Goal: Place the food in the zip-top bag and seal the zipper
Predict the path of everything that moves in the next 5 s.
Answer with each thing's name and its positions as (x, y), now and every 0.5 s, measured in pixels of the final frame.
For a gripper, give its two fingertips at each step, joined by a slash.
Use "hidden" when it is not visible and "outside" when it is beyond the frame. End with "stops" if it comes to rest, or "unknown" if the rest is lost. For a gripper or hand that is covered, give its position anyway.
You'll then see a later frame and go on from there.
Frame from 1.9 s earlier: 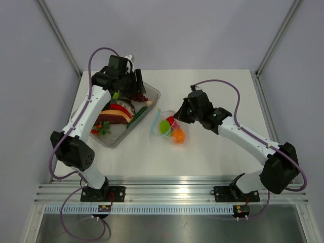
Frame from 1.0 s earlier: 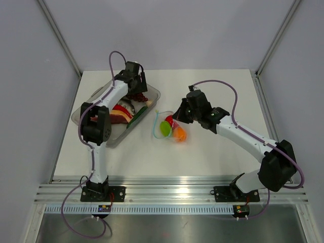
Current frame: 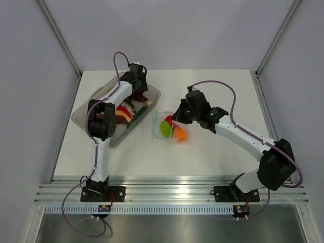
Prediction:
dark purple plum: hidden hidden hidden hidden (168, 134) (168, 133) (170, 135) (173, 138) (176, 138) (178, 137) hidden
red apple: (171, 121) (171, 121) (171, 121) (170, 121) (168, 121) (166, 122) (166, 123) (169, 124) (170, 125) hidden (161, 130)
robot's left gripper: (136, 91)/(144, 90) (136, 92)/(144, 91) (140, 96)/(150, 97) (152, 121)/(160, 122) (156, 123)/(170, 124) (148, 115)/(158, 115) (146, 132)/(155, 130) (158, 126)/(158, 126) (161, 125)/(161, 125) (162, 123)/(162, 123) (162, 122)/(162, 122)
robot's right gripper: (172, 118)/(172, 118) (172, 118)/(172, 118) (171, 118)/(171, 118) (169, 117)/(169, 117) (170, 117)/(170, 117) (170, 117)/(170, 117) (170, 118)/(170, 118) (172, 124)/(173, 124) (163, 126)/(174, 124) (161, 136)/(169, 132) (164, 134)/(167, 132)

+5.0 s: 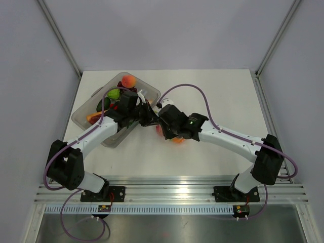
clear zip-top bag with blue zipper: (170, 129) (171, 129) (170, 129) (170, 133) (170, 135) (170, 137) (170, 138) (170, 138) (171, 138) (174, 139) (175, 140)
dark purple plum: hidden (178, 135) hidden (181, 141) (180, 142) (181, 145) (181, 146) (182, 147) (182, 147) (184, 146) (184, 145)
red apple: (161, 130) (163, 129) (163, 129) (162, 133) (161, 136) (160, 138) (161, 140) stops
green fruit: hidden (171, 133) (170, 133) (169, 137) (169, 141) (169, 143) (170, 144) (170, 143) (171, 144) (173, 144) (173, 144)
orange fruit: (178, 136) (179, 136) (178, 136) (178, 141) (178, 143) (177, 146) stops
robot's left gripper: (162, 122)/(162, 122) (162, 122)/(162, 122) (163, 122)/(163, 122) (145, 111)/(155, 111) (144, 118)/(153, 125) (149, 119)/(155, 132) (156, 121)/(160, 132) (160, 123)/(162, 130) (161, 127)/(161, 127) (161, 127)/(161, 127) (160, 130)/(160, 130)
robot's right gripper: (164, 133)/(167, 132) (160, 128)/(169, 124) (163, 129)/(164, 129) (167, 134)/(167, 134) (166, 138)/(166, 138) (167, 139)/(167, 139) (168, 139)/(168, 139) (168, 139)/(168, 139) (168, 140)/(168, 140) (164, 134)/(167, 131) (160, 130)/(162, 125)

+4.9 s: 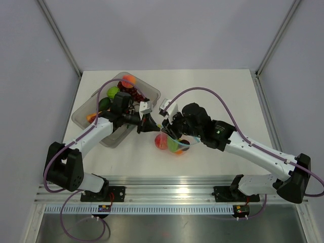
clear zip-top bag with blue zipper: (175, 140) (175, 140) (175, 141) (175, 140) (175, 139) (175, 140) (175, 140) (175, 140) (176, 140) (173, 137) (168, 133)
dark purple plum: (184, 145) (184, 146) (182, 147) (182, 146) (184, 144) (183, 144) (184, 144) (184, 145) (184, 145) (181, 145) (175, 143)
red apple: (161, 141) (161, 142) (161, 140) (160, 141) (160, 142) (160, 143) (160, 143) (160, 142) (161, 141) (161, 136) (158, 130)
green fruit: (173, 144) (173, 144) (172, 143) (172, 142) (173, 142) (172, 142) (173, 142) (173, 142) (173, 142) (172, 140) (168, 135)
orange fruit: (179, 147) (179, 148) (177, 148) (176, 147) (177, 147) (177, 147) (178, 147) (178, 147) (178, 147) (175, 146) (170, 143)
robot's left gripper: (161, 130)/(161, 130) (161, 131)/(161, 131) (160, 130)/(160, 130) (160, 129)/(160, 129) (160, 130)/(160, 130) (160, 131)/(160, 131) (160, 131)/(160, 131) (160, 131)/(160, 131) (161, 129)/(161, 129) (161, 125)/(161, 125) (155, 115)/(155, 115)
robot's right gripper: (162, 130)/(164, 125) (163, 131)/(164, 126) (159, 132)/(160, 129) (159, 131)/(160, 127) (157, 124)/(160, 117) (156, 128)/(157, 123) (157, 127)/(157, 125) (158, 126)/(158, 126) (159, 126)/(159, 126) (164, 127)/(164, 127) (173, 134)/(173, 134)

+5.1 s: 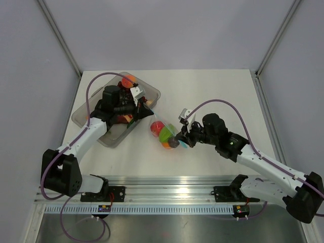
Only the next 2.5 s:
clear zip-top bag with blue zipper: (166, 132) (165, 126) (169, 121) (195, 113) (203, 130) (192, 134)
dark purple plum: (174, 142) (173, 135) (178, 131) (201, 117) hidden (192, 142)
red apple: (157, 128) (158, 122) (159, 120) (183, 109) hidden (199, 123)
green fruit: (167, 133) (166, 126) (170, 123) (195, 117) (201, 135) (191, 132)
orange fruit: (168, 142) (168, 136) (172, 133) (199, 125) (210, 139) (204, 137)
robot's left gripper: (153, 112)/(153, 112) (150, 105)/(150, 105) (159, 100)/(159, 100) (178, 84)/(183, 88) (153, 74)/(166, 82) (135, 91)/(151, 95)
robot's right gripper: (176, 136)/(176, 136) (181, 138)/(181, 138) (191, 131)/(191, 131) (209, 117)/(210, 117) (196, 128)/(213, 123) (208, 111)/(226, 114)

